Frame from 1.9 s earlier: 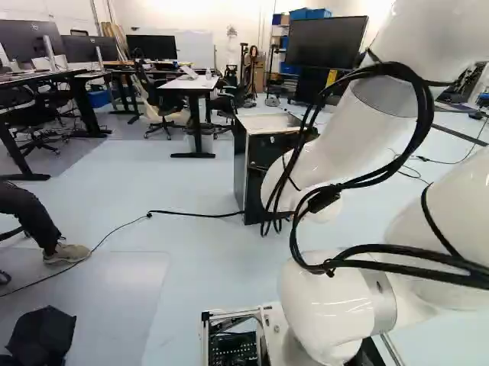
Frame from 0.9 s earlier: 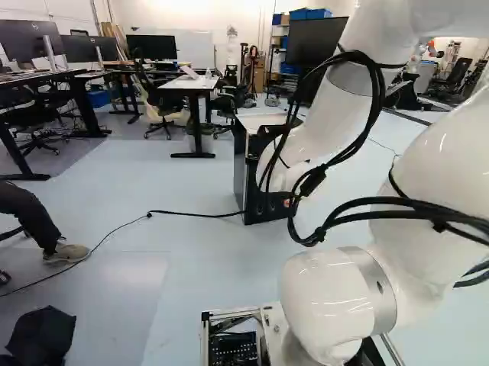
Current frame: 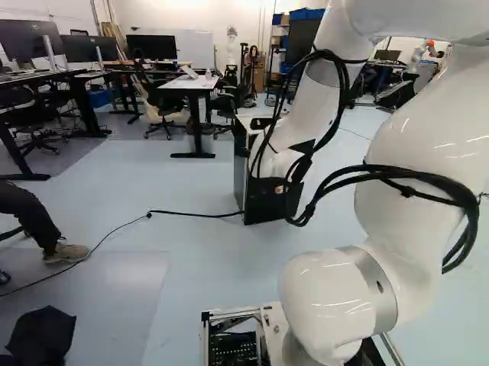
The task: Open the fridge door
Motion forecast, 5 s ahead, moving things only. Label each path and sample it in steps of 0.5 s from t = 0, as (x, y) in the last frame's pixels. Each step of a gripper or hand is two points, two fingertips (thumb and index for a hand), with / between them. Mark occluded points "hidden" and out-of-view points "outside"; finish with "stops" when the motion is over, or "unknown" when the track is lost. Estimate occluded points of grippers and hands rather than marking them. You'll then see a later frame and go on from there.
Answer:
robot gripper: (262, 147)/(293, 145) (257, 144)/(287, 142) (253, 141)/(281, 140) (249, 140)/(276, 139) (247, 141)/(272, 140) (244, 141)/(267, 141) (243, 143)/(264, 144) (242, 144)/(261, 146) (241, 145)/(259, 148) stops

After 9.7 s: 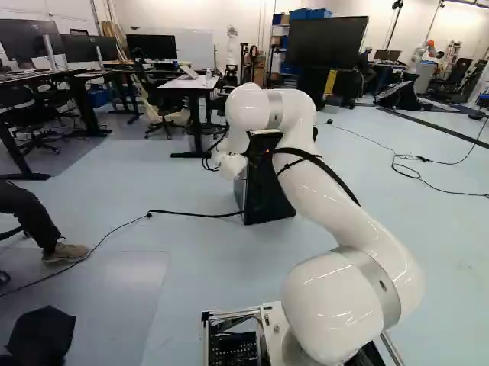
black mini fridge door: (277, 176) (277, 176) (277, 176) (277, 176) (277, 176) (277, 176) (279, 179) (282, 182) (287, 186) (296, 190) (302, 192)
robot gripper: (248, 146)/(260, 150) (249, 146)/(263, 151) (248, 147)/(262, 152) (246, 148)/(261, 153) (245, 147)/(259, 152) (247, 147)/(258, 151) (253, 148)/(263, 152) (259, 150)/(269, 153) (267, 153)/(277, 156) (280, 157)/(290, 160) (290, 162)/(300, 165)

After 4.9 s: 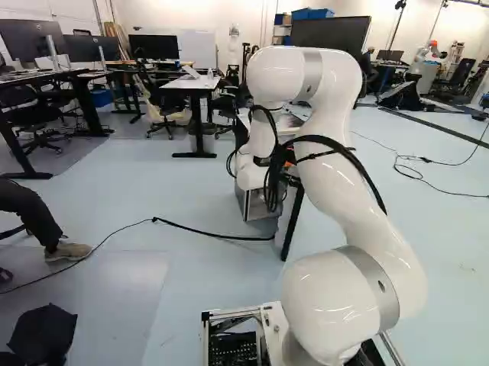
black mini fridge door: (301, 192) (307, 193) (308, 193) (309, 193) (319, 193) (325, 192) (330, 191) (334, 190) stops
long black cable: (139, 223) (144, 227) (144, 227) (144, 227) (151, 236) (154, 239) (159, 244) (165, 248) (169, 250) stops
robot gripper: (289, 161)/(299, 164) (297, 164)/(307, 167) (301, 163)/(311, 166) (310, 162)/(320, 165) (323, 162)/(333, 165) (332, 160)/(342, 163) (341, 158)/(351, 161) (347, 156)/(357, 159) (351, 156)/(361, 159) stops

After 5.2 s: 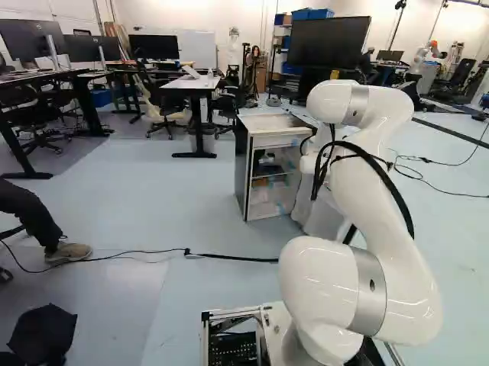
robot gripper: (351, 156)/(361, 159) (351, 156)/(361, 159) (351, 156)/(361, 159) (349, 158)/(360, 161) (345, 161)/(357, 166) (339, 165)/(352, 171) (334, 169)/(347, 175) stops
human hand: outside outside outside outside outside outside outside outside (1, 207)/(4, 212) outside (11, 213)/(13, 220)

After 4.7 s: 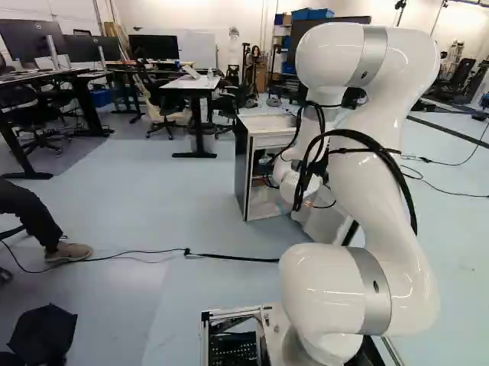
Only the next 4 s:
robot gripper: (332, 170)/(346, 176) (329, 169)/(345, 175) (320, 166)/(340, 171) (310, 164)/(335, 168) (295, 164)/(326, 165) (282, 166)/(318, 165) (277, 170)/(314, 167) stops

